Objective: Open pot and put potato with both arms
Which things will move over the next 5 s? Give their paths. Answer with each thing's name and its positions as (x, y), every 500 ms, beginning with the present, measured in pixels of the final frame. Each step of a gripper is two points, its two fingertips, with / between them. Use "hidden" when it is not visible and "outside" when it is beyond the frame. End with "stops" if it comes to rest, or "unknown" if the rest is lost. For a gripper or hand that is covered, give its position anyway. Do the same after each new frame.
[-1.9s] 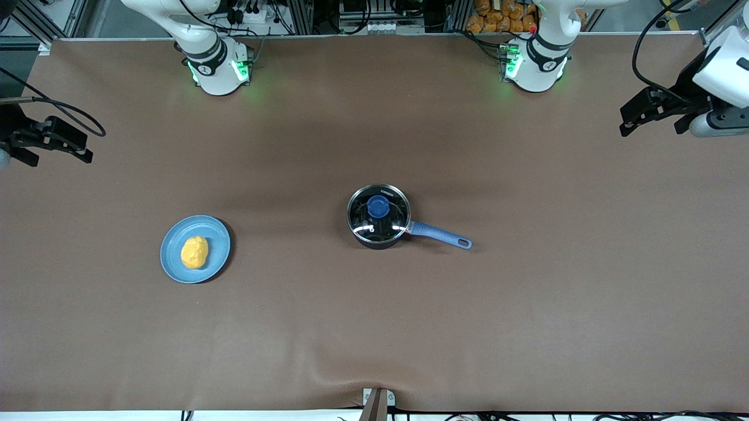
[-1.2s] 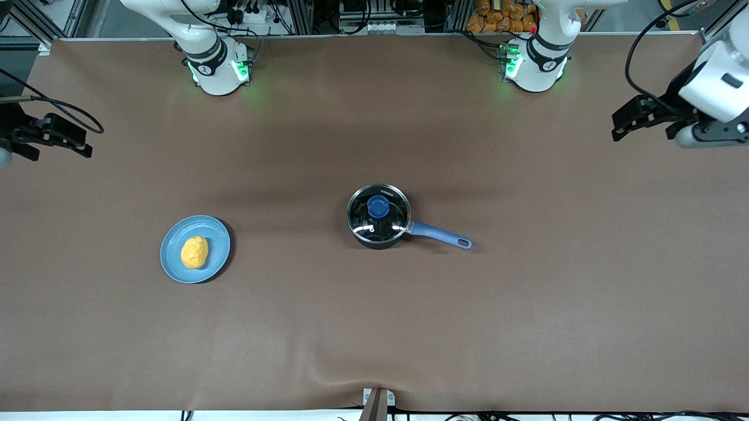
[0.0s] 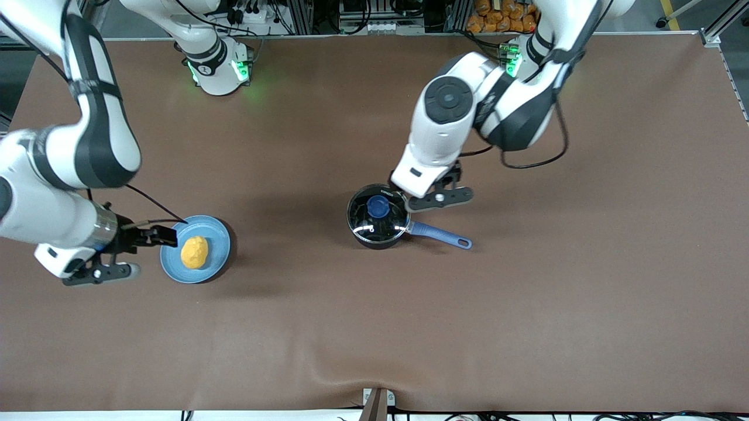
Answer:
yellow potato: (194, 251) (194, 251) (194, 251) (194, 251) (194, 251) (219, 249) (249, 245) (286, 238) (345, 218) (374, 214) (377, 219)
glass lid with blue knob: (379, 214) (379, 214) (379, 214) (379, 214) (379, 214) (397, 216) (420, 218) (450, 222) (514, 236) (552, 243) (553, 244)
robot's left gripper: (401, 192)/(438, 186) (366, 201)/(401, 195) (360, 206)/(393, 202) (361, 208)/(392, 204) (362, 207)/(389, 204) (366, 207)/(386, 206) (368, 206)/(391, 204) (439, 210)/(465, 208) (520, 235)/(547, 232) (548, 240)/(572, 236) (547, 241)/(568, 238)
robot's right gripper: (136, 249)/(174, 243) (161, 257)/(193, 253) (175, 251)/(205, 247) (177, 251)/(206, 248) (186, 250)/(205, 249) (185, 257)/(203, 255) (212, 255)/(231, 254) (281, 233)/(300, 236) (340, 209)/(361, 211) (364, 207)/(384, 207) (365, 217)/(385, 217)

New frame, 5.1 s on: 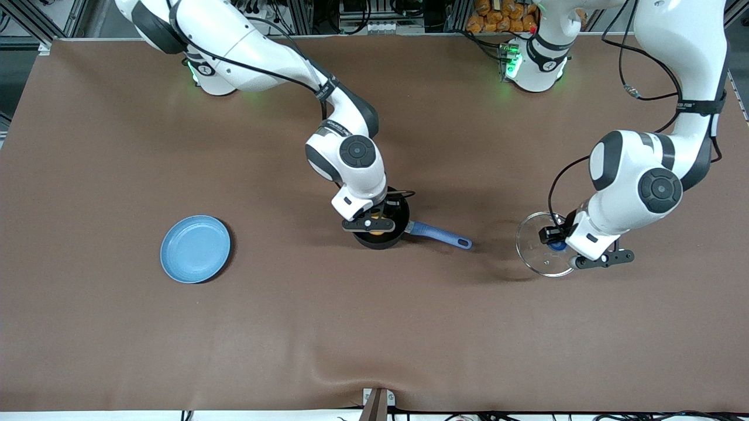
glass lid with blue knob: (550, 243) (545, 237) (539, 231) stops
robot's left gripper: (544, 241)/(565, 238) (540, 232)/(560, 230) (533, 226)/(552, 224) (537, 223)/(557, 221) (537, 226)/(562, 225) (563, 236)/(599, 234) (599, 232)/(642, 229) (627, 207)/(676, 203) (638, 187)/(689, 182) (633, 181)/(683, 177) (631, 171)/(680, 167)
robot's right gripper: (366, 218)/(385, 218) (370, 217)/(389, 218) (368, 217)/(390, 218) (367, 222)/(398, 223) (349, 217)/(383, 217) (258, 225)/(298, 229) (164, 231)/(208, 231) (78, 220)/(122, 216) (47, 192)/(96, 189) (35, 185)/(85, 184) (30, 180)/(80, 179)

